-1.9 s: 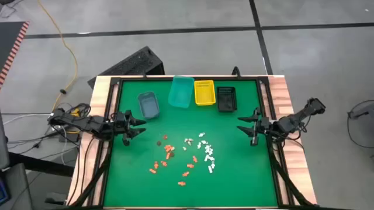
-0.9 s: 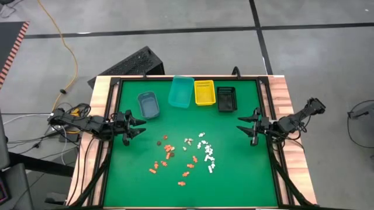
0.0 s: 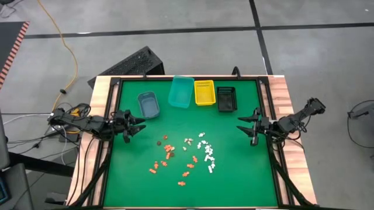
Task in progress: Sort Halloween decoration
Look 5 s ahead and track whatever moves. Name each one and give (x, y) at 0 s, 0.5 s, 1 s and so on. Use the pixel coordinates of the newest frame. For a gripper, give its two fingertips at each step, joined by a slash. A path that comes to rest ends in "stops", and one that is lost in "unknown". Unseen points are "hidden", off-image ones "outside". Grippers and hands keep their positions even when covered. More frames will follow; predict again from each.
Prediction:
blue-gray plastic basket: (148, 105) (148, 105) (148, 105) (148, 105) (148, 105) (153, 101) (157, 98) (160, 97) stops
robot's left gripper: (146, 121)/(146, 127) (143, 114)/(143, 116) (144, 116)/(143, 118) (133, 120)/(137, 121) (142, 118)/(142, 118) (150, 105)/(150, 105) (152, 91)/(152, 91) (161, 82)/(161, 82) (154, 82)/(154, 82) (153, 93)/(152, 99) (154, 99)/(155, 105)
robot's right gripper: (236, 126)/(237, 119) (236, 126)/(237, 119) (239, 120)/(238, 116) (238, 119)/(238, 115) (239, 119)/(238, 115) (239, 118)/(238, 115) (239, 117)/(238, 114) (239, 119)/(238, 115) (221, 127)/(223, 120) (204, 131)/(204, 123) (203, 137)/(202, 131)

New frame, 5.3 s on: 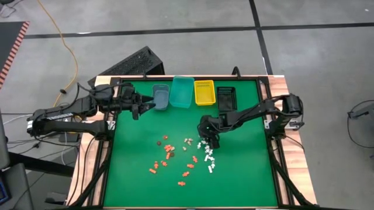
white ghost figure: (202, 135) (200, 135) (197, 118) (193, 101) (188, 88) hidden hidden hidden (186, 95) stops
robot's right gripper: (202, 139)/(201, 133) (201, 134)/(201, 132) (196, 118)/(196, 118) (198, 87)/(198, 87) (187, 89)/(187, 89) (181, 91)/(183, 85) (179, 108)/(178, 100) (181, 129)/(179, 123) (167, 137)/(163, 132) (164, 140)/(161, 134) (164, 142)/(162, 137)

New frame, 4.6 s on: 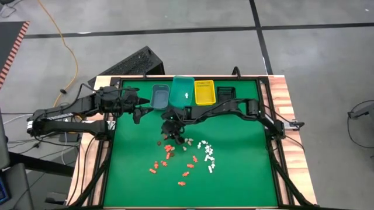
small brown pumpkin: (165, 137) (165, 137) (164, 135) (161, 122) (158, 110) (156, 100) stops
robot's left gripper: (150, 101)/(153, 108) (150, 102)/(153, 109) (149, 102)/(152, 109) (150, 101)/(153, 108) (148, 97)/(150, 104) (143, 92)/(145, 99) (143, 92)/(145, 99) (142, 92)/(144, 99) stops
robot's right gripper: (164, 140)/(161, 134) (165, 141)/(162, 136) (166, 137)/(165, 134) (165, 134)/(165, 134) (159, 118)/(159, 117) (155, 98)/(155, 98) (155, 95)/(156, 92) (152, 118)/(151, 113) (156, 141)/(154, 135) (159, 148)/(156, 140) (160, 148)/(158, 140)

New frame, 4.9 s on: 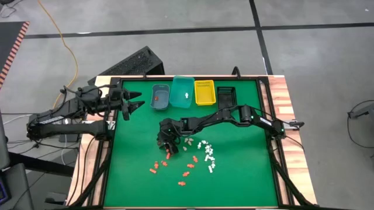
small dark brown pumpkin: (159, 143) (159, 143) (156, 138) (154, 118) (153, 103) hidden hidden (161, 106) stops
robot's left gripper: (141, 94)/(144, 101) (141, 95)/(144, 102) (142, 95)/(144, 102) (141, 94)/(144, 102) (141, 94)/(144, 102) (141, 94)/(144, 102) (142, 96)/(144, 103) (143, 103)/(143, 112) (142, 100)/(143, 109) (141, 96)/(143, 104) (141, 96)/(143, 104)
robot's right gripper: (161, 148)/(158, 140) (160, 145)/(159, 141) (157, 142)/(156, 139) (151, 116)/(151, 113) (159, 96)/(160, 92) (158, 104)/(158, 96) (168, 123)/(166, 115) (186, 160)/(185, 151) (176, 168)/(176, 159) (173, 154)/(173, 146) (171, 158)/(170, 150)

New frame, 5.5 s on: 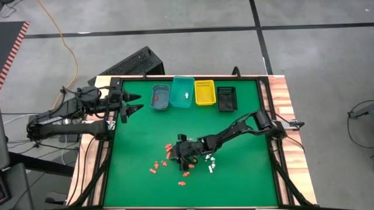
small brown pumpkin: (172, 155) (172, 155) (171, 153) (168, 140) (160, 110) (162, 97) stops
robot's right gripper: (171, 160)/(171, 152) (171, 157)/(171, 151) (171, 155)/(171, 153) (166, 141)/(167, 138) (159, 107)/(160, 104) (162, 93)/(164, 91) (161, 95)/(164, 90) (171, 110)/(172, 104) (181, 137)/(181, 132) (178, 142)/(178, 137) (182, 144)/(182, 139)

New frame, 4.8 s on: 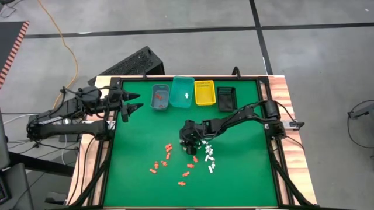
small beige skull: (181, 141) (181, 141) (181, 133) (189, 113) (200, 93) hidden hidden hidden hidden (205, 97) (205, 97)
robot's right gripper: (180, 144)/(180, 139) (182, 143)/(182, 139) (181, 138)/(181, 136) (191, 108)/(191, 106) (200, 94)/(201, 92) (204, 94)/(206, 91) (199, 96)/(202, 91) (191, 129)/(192, 122) (190, 141)/(191, 135) (191, 143)/(191, 138) (191, 140)/(191, 137)

